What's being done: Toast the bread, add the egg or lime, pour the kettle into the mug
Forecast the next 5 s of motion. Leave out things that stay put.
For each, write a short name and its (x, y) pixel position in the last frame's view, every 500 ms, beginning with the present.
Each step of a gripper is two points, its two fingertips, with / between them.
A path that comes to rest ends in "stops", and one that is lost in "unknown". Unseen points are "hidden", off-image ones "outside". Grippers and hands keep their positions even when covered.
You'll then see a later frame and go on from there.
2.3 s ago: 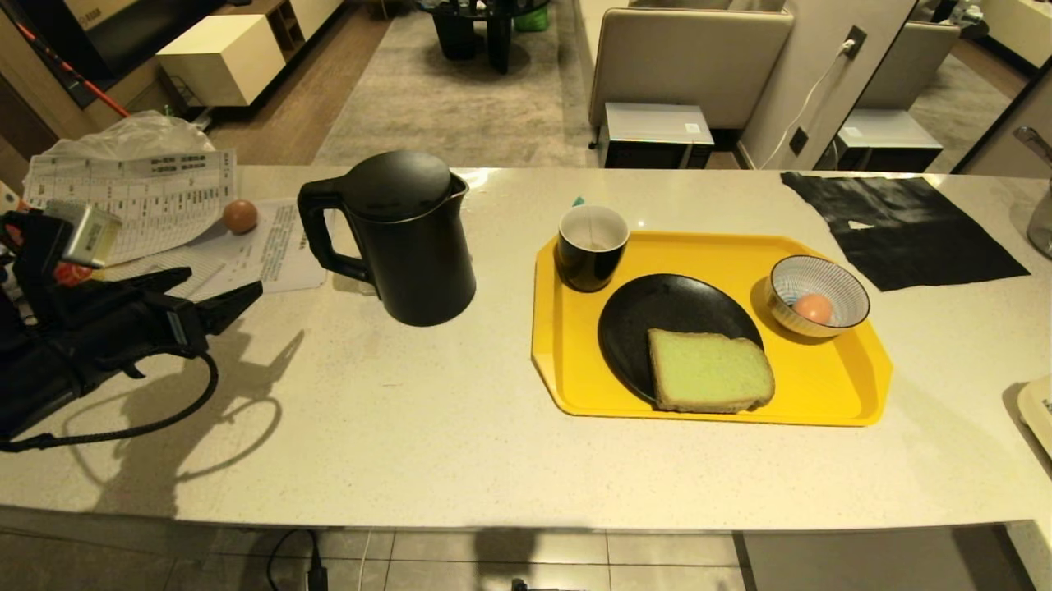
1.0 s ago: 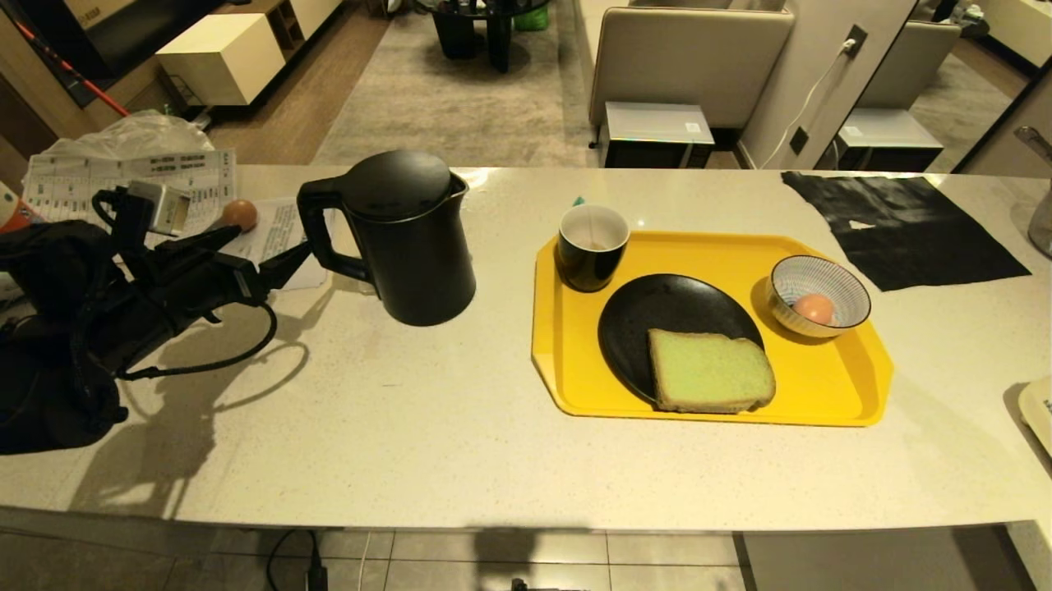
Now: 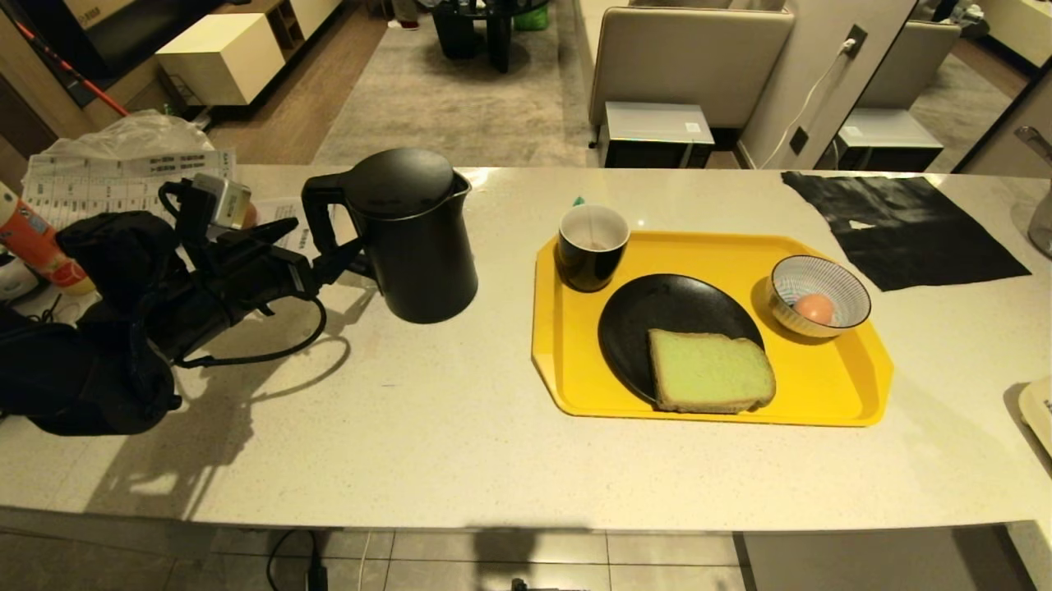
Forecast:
black electric kettle: (406, 231) (406, 231) (406, 231) (407, 231) (409, 231) (406, 234) (399, 234) (391, 191) (401, 148) (426, 145) (437, 99)
robot's left gripper: (297, 224)/(360, 244) (270, 218)/(337, 237) (272, 210)/(339, 225) (298, 198)/(363, 214) (318, 201)/(364, 213) (338, 205)/(354, 209) (336, 197)/(352, 202) (314, 133)/(332, 137) (328, 77)/(347, 82) (359, 75)/(376, 80) (362, 25)/(382, 29)

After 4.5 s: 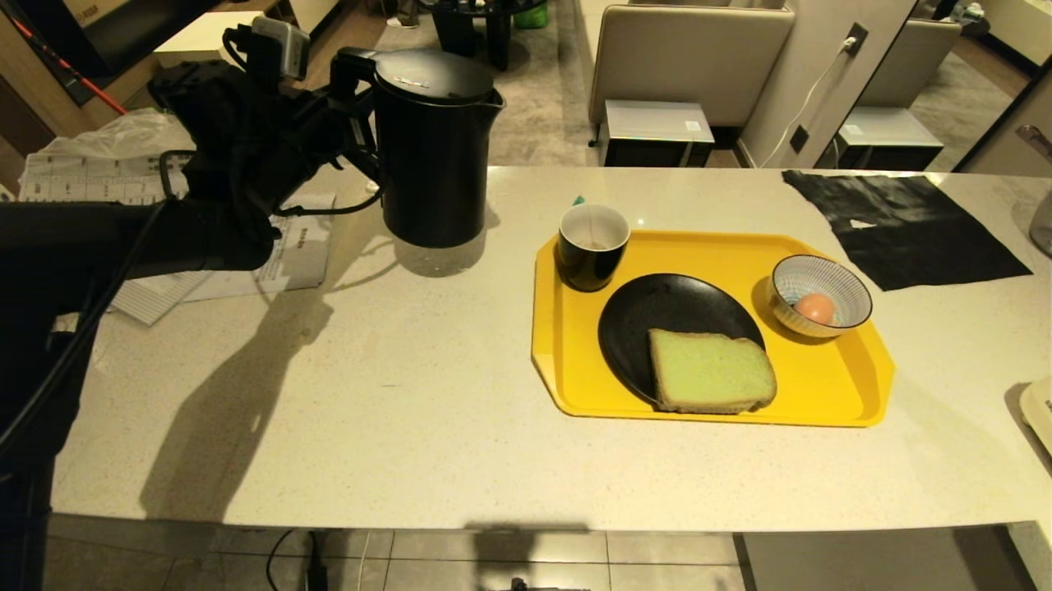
black electric kettle: (427, 144) (436, 95) (414, 46) (387, 45) (352, 56) (317, 70) (293, 68) (280, 69) (276, 72) (283, 73) (292, 92)
robot's left gripper: (360, 76)/(377, 80) (361, 20)/(381, 24) outside outside outside outside outside stops

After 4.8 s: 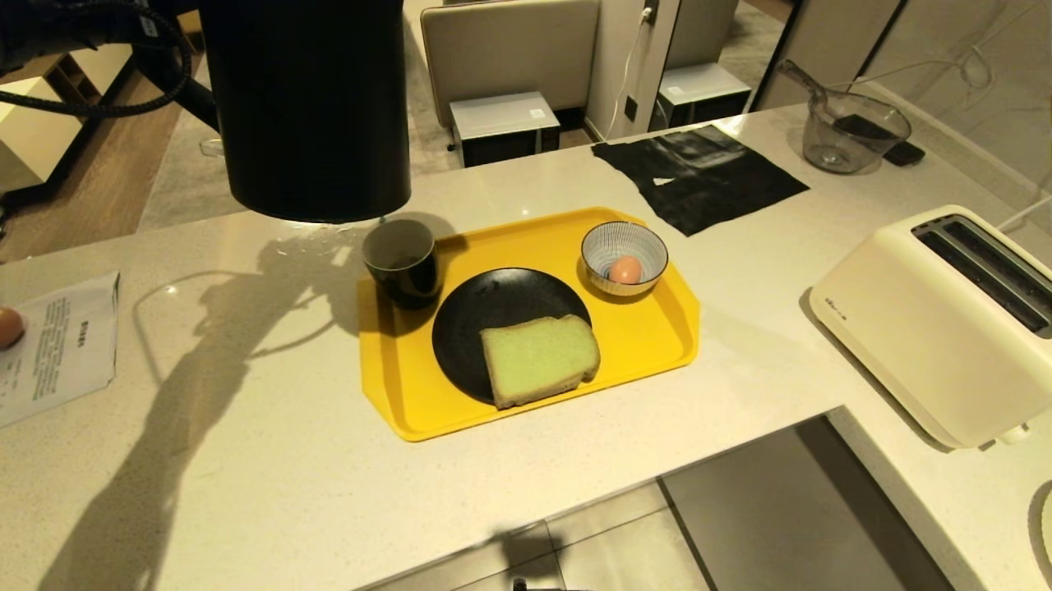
black electric kettle: (299, 72) (282, 123) (265, 173) (247, 213) (223, 215) (184, 235) (206, 219) (229, 203) (267, 209) (278, 217) (271, 218)
robot's left gripper: outside outside (146, 80)/(172, 90) (167, 140)/(191, 149) (123, 138)/(149, 148) (99, 150)/(123, 163) (113, 142)/(136, 156) (146, 121)/(168, 136) (205, 124)/(224, 139) (218, 133)/(235, 149) (218, 136)/(235, 153)

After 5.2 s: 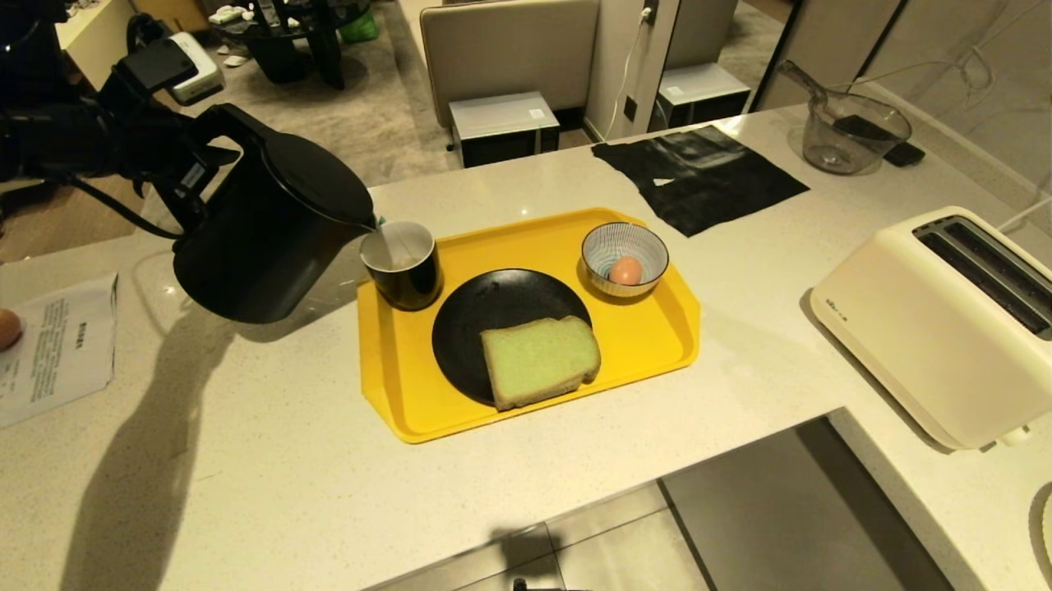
black electric kettle: (268, 217) (273, 209) (273, 204) (269, 187) (266, 192) (270, 195) (274, 197) (280, 196) (285, 195) (287, 192) (249, 171)
robot's left gripper: (217, 132)/(234, 149) (228, 121)/(244, 140) (230, 111)/(246, 130) (221, 89)/(238, 110) (225, 92)/(241, 114) (235, 99)/(251, 120) (235, 101)/(250, 122) (236, 103)/(251, 124) (237, 103)/(252, 124) (236, 101)/(254, 120) (195, 89)/(216, 106)

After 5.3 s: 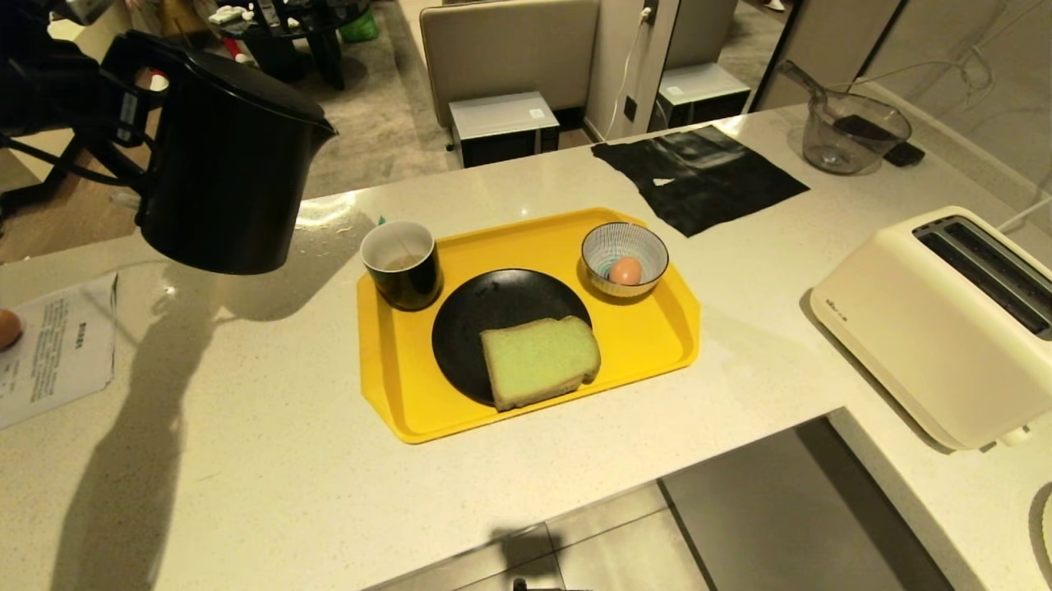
black electric kettle: (224, 156) (193, 143) (179, 154) (192, 193) (211, 218) (220, 239) (224, 247) (228, 250) (238, 243) stops
robot's left gripper: (133, 81)/(159, 94) (91, 89)/(118, 93) (55, 92)/(84, 96) (85, 146)/(111, 147) (109, 170)/(133, 171) (123, 200)/(147, 200) (123, 211)/(147, 212) (125, 217)/(149, 217) (107, 220)/(172, 221) (107, 247)/(190, 249) (116, 256)/(174, 257)

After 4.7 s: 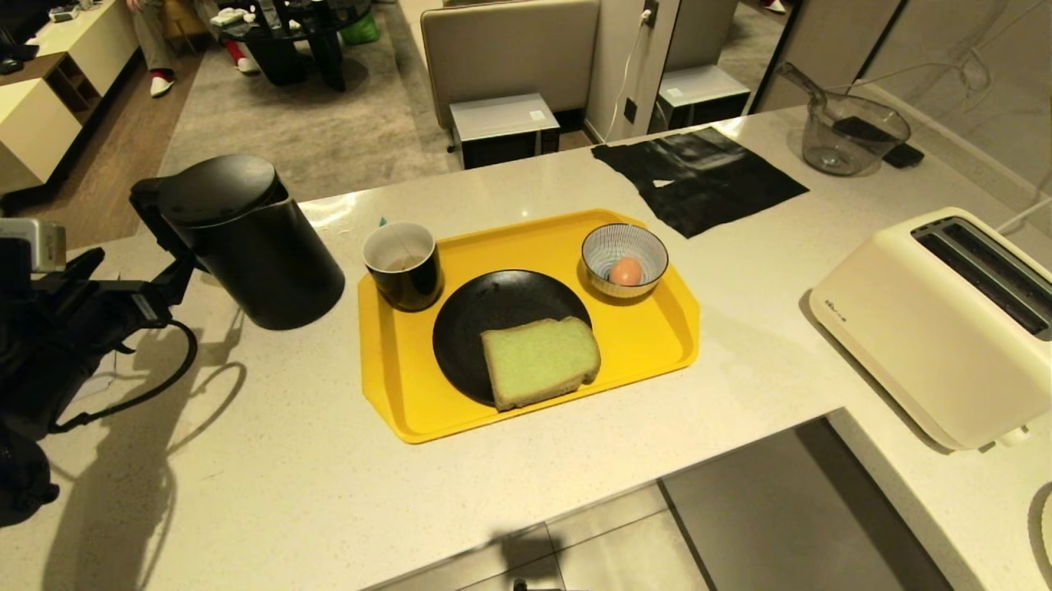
robot's left gripper: (106, 255)/(194, 257) (114, 252)/(157, 253) (85, 227)/(87, 227) outside outside outside outside outside outside outside outside

